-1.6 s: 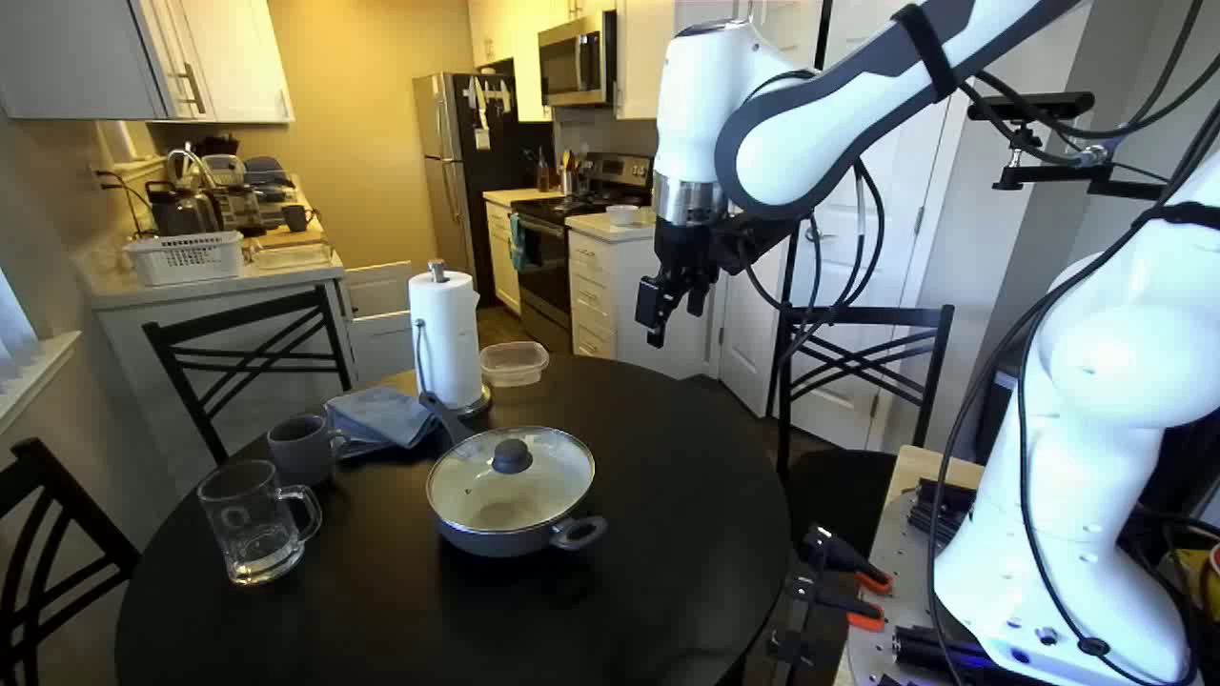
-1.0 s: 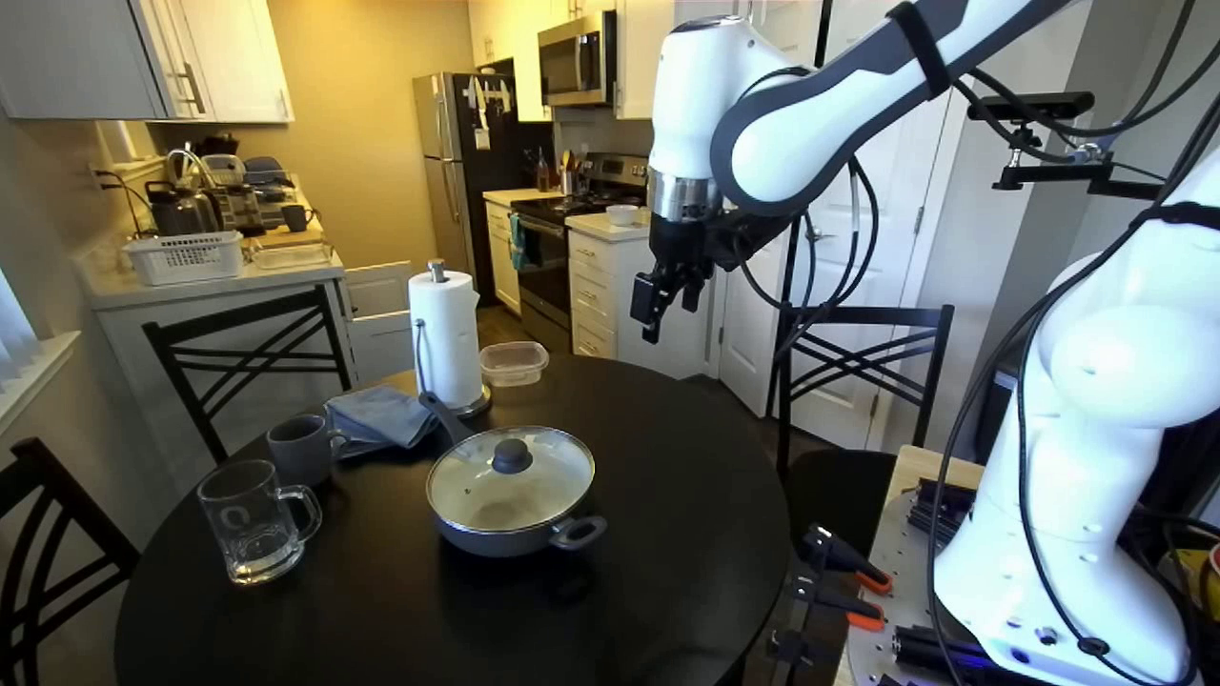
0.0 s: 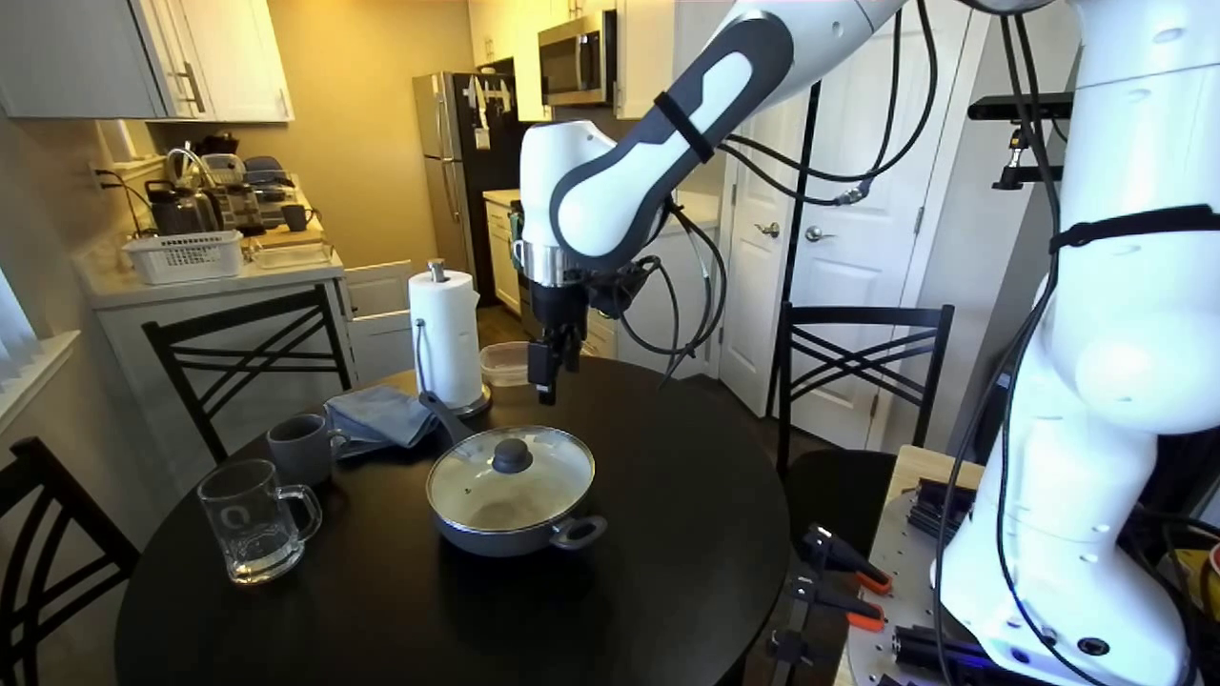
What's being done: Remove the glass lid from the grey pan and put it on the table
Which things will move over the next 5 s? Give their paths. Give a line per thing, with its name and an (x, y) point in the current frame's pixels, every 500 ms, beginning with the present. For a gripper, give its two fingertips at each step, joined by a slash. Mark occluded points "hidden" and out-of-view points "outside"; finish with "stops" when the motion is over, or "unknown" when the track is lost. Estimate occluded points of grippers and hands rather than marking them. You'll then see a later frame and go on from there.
gripper: (572, 373)/(549, 403) (567, 372)/(544, 402) (545, 403)/(524, 435) (530, 412)/(509, 443) (516, 413)/(497, 440) (515, 425)/(498, 451) (518, 432)/(501, 457) (518, 444)/(501, 469) stops

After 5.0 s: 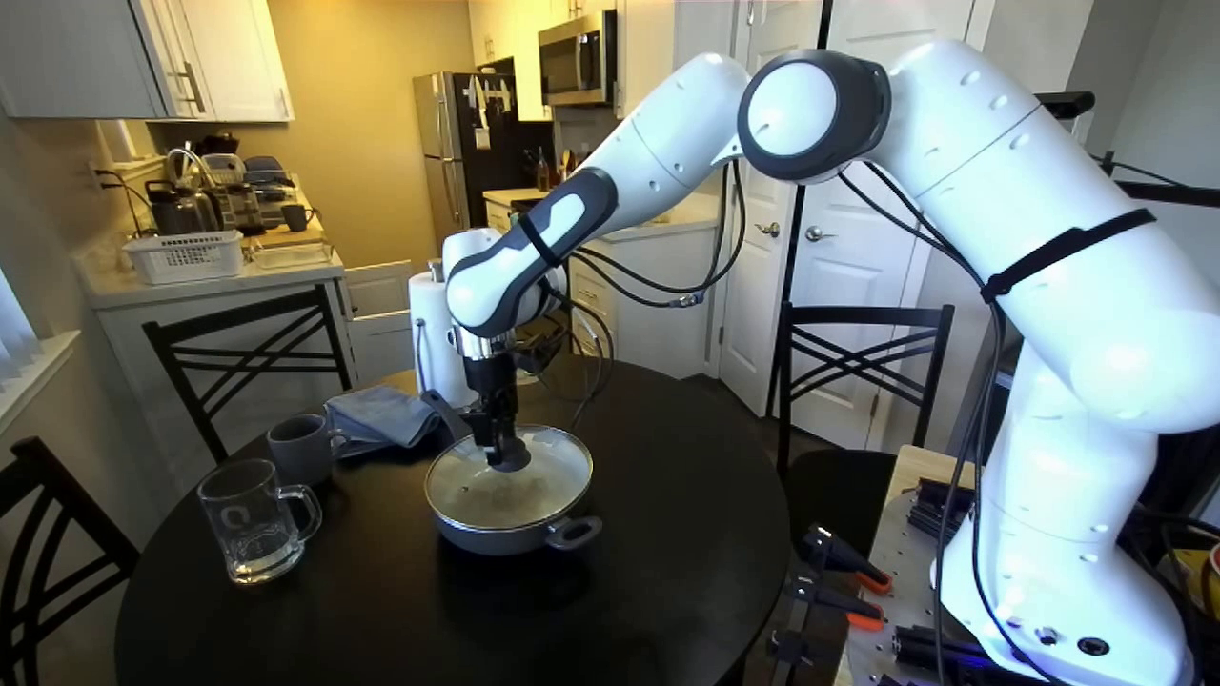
glass lid with grey knob: (507, 475) (507, 475) (507, 476) (507, 467) (507, 440) (530, 420) (578, 410) (625, 401) (645, 418) (666, 435) (673, 445)
gripper: (511, 443)/(497, 463) (521, 440)/(504, 465) (518, 446)/(507, 463) (517, 446)/(507, 462) (518, 422)/(506, 438) (527, 385)/(513, 400) (578, 379)/(563, 394) (644, 378)/(623, 386) (678, 396)/(656, 402) (682, 415)/(659, 420) (692, 433)/(668, 436)

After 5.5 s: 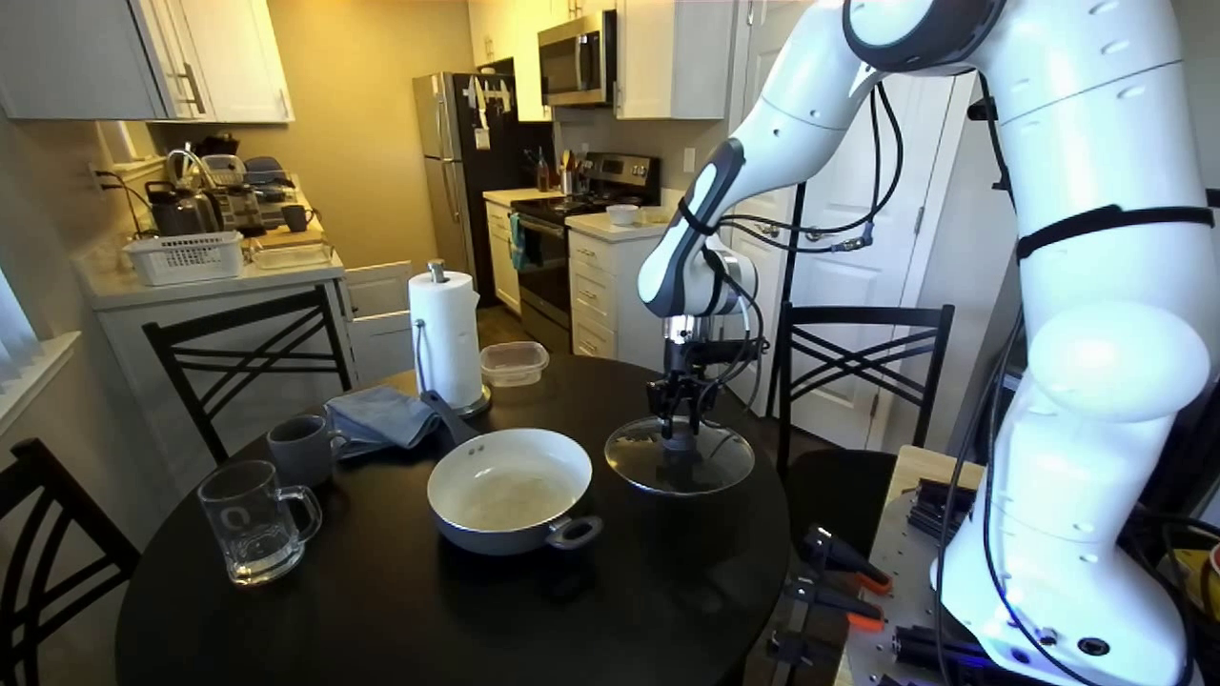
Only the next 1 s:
gripper: (692, 434)/(668, 438) (687, 418)/(648, 423) (681, 417)/(642, 423)

